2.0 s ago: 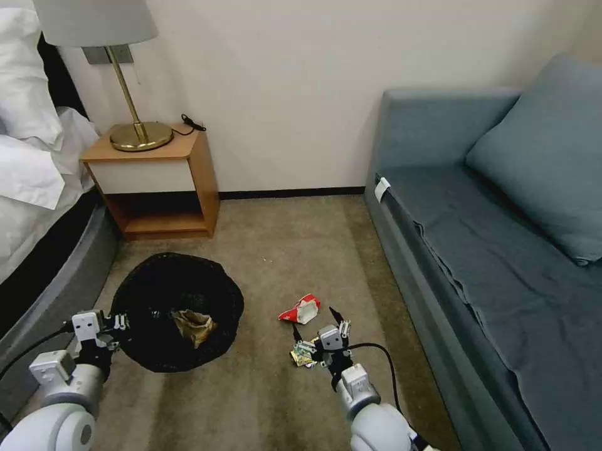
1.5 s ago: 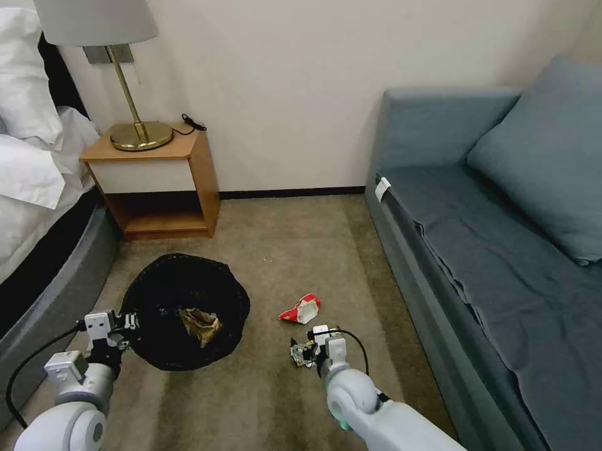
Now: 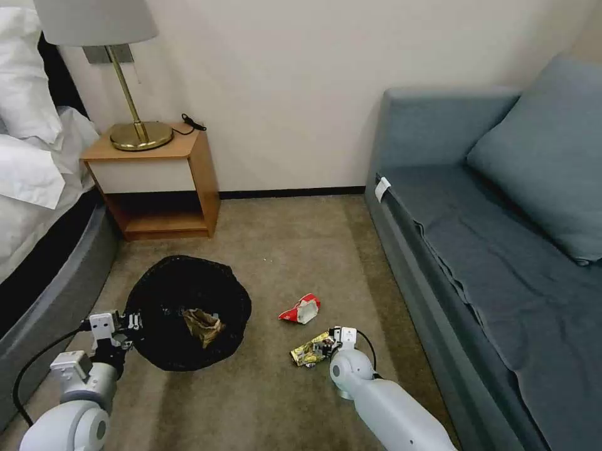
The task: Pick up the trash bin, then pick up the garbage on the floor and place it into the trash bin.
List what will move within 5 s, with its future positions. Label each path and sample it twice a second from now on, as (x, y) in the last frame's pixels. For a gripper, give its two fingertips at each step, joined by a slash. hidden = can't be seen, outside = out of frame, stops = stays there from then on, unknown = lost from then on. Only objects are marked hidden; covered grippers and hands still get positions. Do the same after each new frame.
yellow and black snack wrapper: (315, 350) (314, 349) (313, 349) (311, 348) (311, 347) (311, 339) (307, 295) (247, 235) (202, 270) (190, 306) (179, 330)
robot's right gripper: (346, 348)/(317, 344) (341, 349)/(312, 345) (337, 346)/(308, 342) (330, 346)/(306, 343) (327, 346)/(310, 344) (316, 342)/(314, 342) (310, 292)/(310, 292) (256, 226)/(256, 226) (200, 268)/(200, 268) (195, 293)/(193, 294) (208, 283)/(185, 299)

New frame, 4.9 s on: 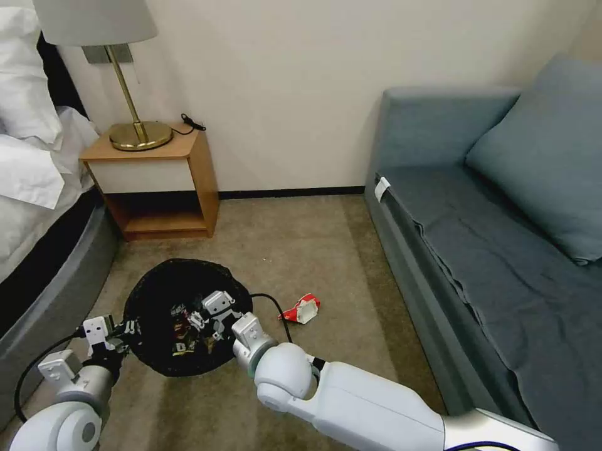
trash bin with black liner: (188, 318) (160, 317) (159, 317) (158, 317) (158, 317) (157, 318) (157, 319) (159, 320) (160, 320) (164, 320) (181, 325)
yellow and black snack wrapper: (184, 330) (157, 330) (156, 329) (154, 328) (154, 328) (152, 329) (153, 330) (154, 331) (156, 331) (160, 332) (178, 336)
red and white wrapper: (301, 310) (301, 310) (301, 310) (301, 310) (300, 309) (299, 309) (299, 310) (298, 310) (295, 298) (291, 267) (267, 266)
crumpled brown paper: (207, 335) (184, 330) (184, 330) (183, 330) (182, 330) (180, 331) (181, 332) (182, 334) (183, 334) (188, 335) (205, 339)
robot's left gripper: (139, 311)/(140, 311) (111, 313)/(112, 313) (101, 312)/(102, 311) (107, 312)/(108, 312) (107, 314)/(108, 314) (105, 314)/(105, 314) (106, 316)/(107, 315) (108, 316)/(109, 316) (110, 316)/(111, 315) (115, 316)/(116, 316) (131, 317)/(132, 317)
robot's right gripper: (205, 291)/(186, 304) (263, 247)/(228, 258) (298, 285)/(267, 286) (334, 304)/(305, 300) (330, 306)/(301, 303) (321, 317)/(295, 316) (312, 318)/(301, 318) (306, 317)/(305, 317) (289, 302)/(289, 302) (294, 270)/(294, 270) (278, 226)/(277, 226)

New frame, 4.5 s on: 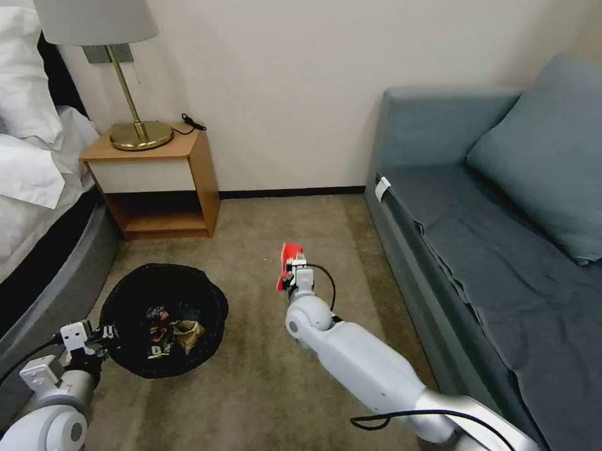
trash bin with black liner: (164, 320) (181, 325) (199, 329) (208, 331) (212, 331) (217, 335) (223, 342) (225, 342) (229, 337) stops
yellow and black snack wrapper: (160, 332) (178, 336) (197, 341) (207, 344) (212, 346) (219, 351) (228, 362) (231, 359) (237, 353) stops
red and white wrapper: (291, 267) (267, 266) (243, 264) (234, 280) (235, 307) (239, 330) (243, 344) stops
crumpled brown paper: (188, 335) (205, 339) (223, 343) (232, 346) (236, 347) (242, 348) (249, 350) (249, 345) (251, 337) stops
robot's left gripper: (115, 316)/(116, 316) (131, 317)/(132, 317) (152, 326)/(153, 326) (165, 327)/(166, 327) (168, 328)/(169, 328) (169, 336)/(169, 335) (179, 350)/(179, 349) (171, 347)/(180, 342) (153, 323)/(185, 316) (140, 317)/(190, 312) (135, 298)/(190, 289)
robot's right gripper: (294, 270)/(294, 270) (278, 226)/(277, 226) (255, 259)/(255, 259) (240, 303)/(239, 303) (245, 312)/(237, 320) (268, 268)/(241, 293) (336, 238)/(297, 262) (362, 238)/(320, 259) (387, 245)/(342, 260) (427, 249)/(376, 257) (443, 258)/(390, 261)

